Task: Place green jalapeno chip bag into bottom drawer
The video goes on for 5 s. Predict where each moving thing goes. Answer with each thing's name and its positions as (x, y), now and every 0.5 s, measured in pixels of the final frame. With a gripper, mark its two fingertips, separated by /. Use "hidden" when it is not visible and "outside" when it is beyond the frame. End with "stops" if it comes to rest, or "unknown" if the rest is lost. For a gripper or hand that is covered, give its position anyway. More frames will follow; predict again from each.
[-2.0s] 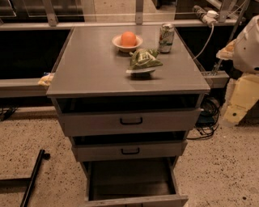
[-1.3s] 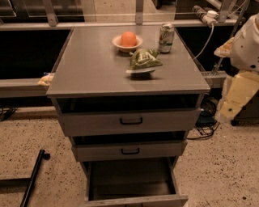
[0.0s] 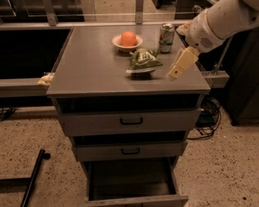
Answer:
green jalapeno chip bag: (144, 61) (144, 61) (144, 61) (144, 61) (144, 61) (155, 67) (165, 74) (179, 85) (189, 98) (186, 119) (182, 148)
robot gripper: (170, 79)/(169, 72) (153, 75)/(154, 68) (144, 71)/(146, 64) (138, 72)/(140, 63) (138, 76)/(140, 65) (151, 82)/(152, 71) (164, 88)/(163, 76) (181, 98)/(180, 85) (196, 110)/(193, 94) (195, 132)/(192, 115) (190, 159)/(187, 143)

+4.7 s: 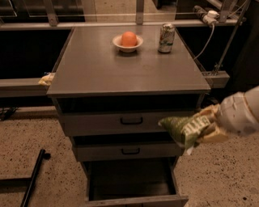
green jalapeno chip bag: (185, 130) (180, 157) (175, 185) (172, 187) (165, 183) (158, 182) (158, 184) (158, 184) (155, 183) (149, 180) (146, 179)
robot gripper: (194, 142)/(191, 125) (188, 168)/(185, 152) (183, 195)/(178, 179) (179, 197)/(175, 182) (172, 192)/(169, 178) (165, 190)/(161, 177) (164, 192)/(161, 178) (163, 192)/(160, 178) (160, 190)/(157, 177) (154, 186)/(151, 175) (151, 184)/(148, 173)

